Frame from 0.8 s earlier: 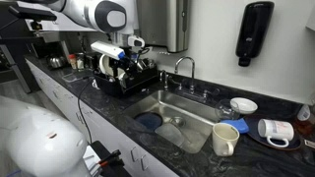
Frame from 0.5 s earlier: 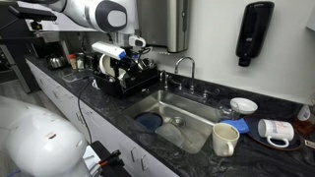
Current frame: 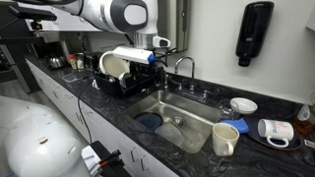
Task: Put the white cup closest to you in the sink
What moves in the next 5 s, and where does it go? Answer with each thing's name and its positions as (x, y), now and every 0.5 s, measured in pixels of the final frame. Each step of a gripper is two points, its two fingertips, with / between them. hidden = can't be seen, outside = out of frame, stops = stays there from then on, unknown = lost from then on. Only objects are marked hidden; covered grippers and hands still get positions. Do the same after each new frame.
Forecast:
gripper: (156, 90)/(139, 85) (181, 104)/(158, 102) (185, 105)/(161, 103) (215, 116)/(188, 115) (238, 137)/(208, 132) (250, 143)/(220, 139) (255, 143)/(225, 142) (255, 143)/(225, 142) (250, 144)/(221, 143) (245, 148)/(218, 147) (238, 150)/(214, 148)

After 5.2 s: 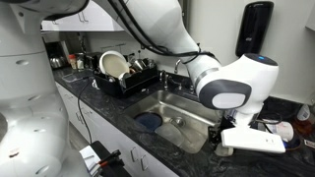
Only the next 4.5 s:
off-white mug: (225, 140) (225, 140) (223, 138) (207, 124) (192, 123) (192, 119) (192, 116) (198, 118) stops
gripper: (233, 151)/(215, 149) (230, 154)/(225, 153) (229, 150)/(225, 150) (212, 133)/(209, 133) (198, 127)/(195, 127) (189, 118)/(187, 118) (191, 119)/(189, 119) (200, 121)/(196, 120) (201, 121)/(191, 117) (197, 123)/(184, 117)

